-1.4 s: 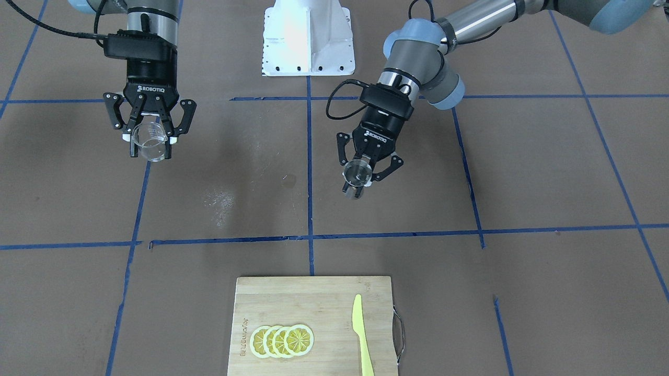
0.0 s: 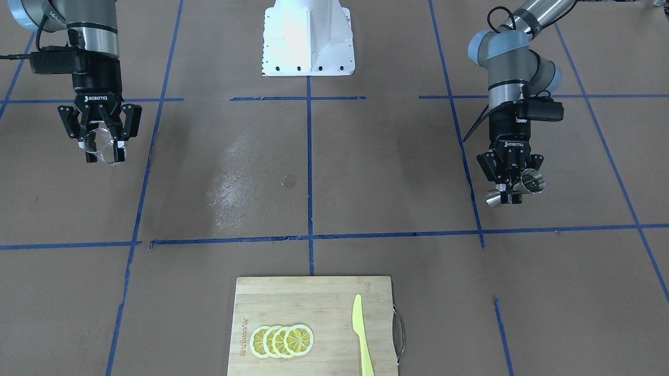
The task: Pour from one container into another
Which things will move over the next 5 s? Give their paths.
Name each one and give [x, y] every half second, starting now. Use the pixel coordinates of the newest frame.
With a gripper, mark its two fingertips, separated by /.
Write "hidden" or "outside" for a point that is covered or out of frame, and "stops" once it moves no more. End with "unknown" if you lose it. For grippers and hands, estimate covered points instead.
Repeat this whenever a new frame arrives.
steel jigger: [517, 188] [509, 179] [500, 170] [493, 163] stops
robot's left gripper: [515, 205]/[506, 204] [508, 190]/[499, 191] [502, 178]/[493, 179] [494, 176]/[486, 177] [492, 176]/[484, 177] [494, 178]/[486, 178] [501, 175]/[479, 177] [505, 172]/[471, 174] [503, 166]/[468, 167] [512, 151]/[477, 149] [503, 132]/[468, 127]

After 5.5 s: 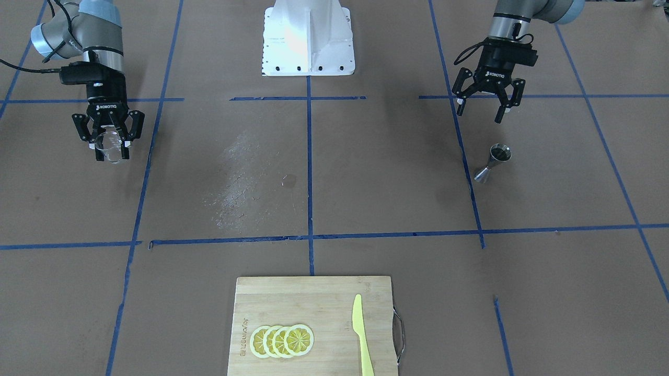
small clear glass beaker: [112, 147] [118, 150] [123, 153] [129, 156] stops
robot's left gripper: [495, 122]/[460, 114] [498, 111]/[461, 101] [503, 110]/[465, 99] [506, 110]/[468, 100] [506, 110]/[468, 100] [512, 111]/[473, 99] [511, 111]/[472, 99] [511, 111]/[472, 98] [517, 114]/[477, 100] [522, 124]/[480, 110] [566, 135]/[518, 120]
robot's right gripper: [126, 160]/[104, 162] [141, 165]/[120, 167] [145, 165]/[125, 167] [151, 161]/[118, 165] [154, 159]/[116, 163] [155, 154]/[117, 158] [141, 143]/[103, 148] [142, 127]/[105, 134] [143, 109]/[105, 116] [122, 99]/[83, 105] [90, 89]/[50, 97]

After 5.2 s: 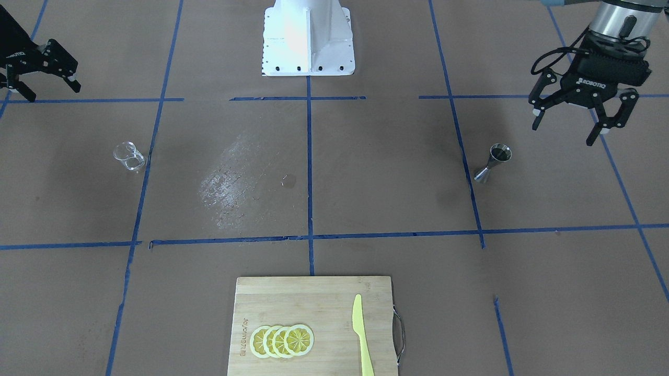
robot's left gripper: [587, 143]/[537, 129] [651, 172]/[597, 155] outside/[653, 170] outside outside outside stops
robot's right gripper: [77, 90]/[35, 99] [22, 101]/outside outside outside outside outside outside outside stops

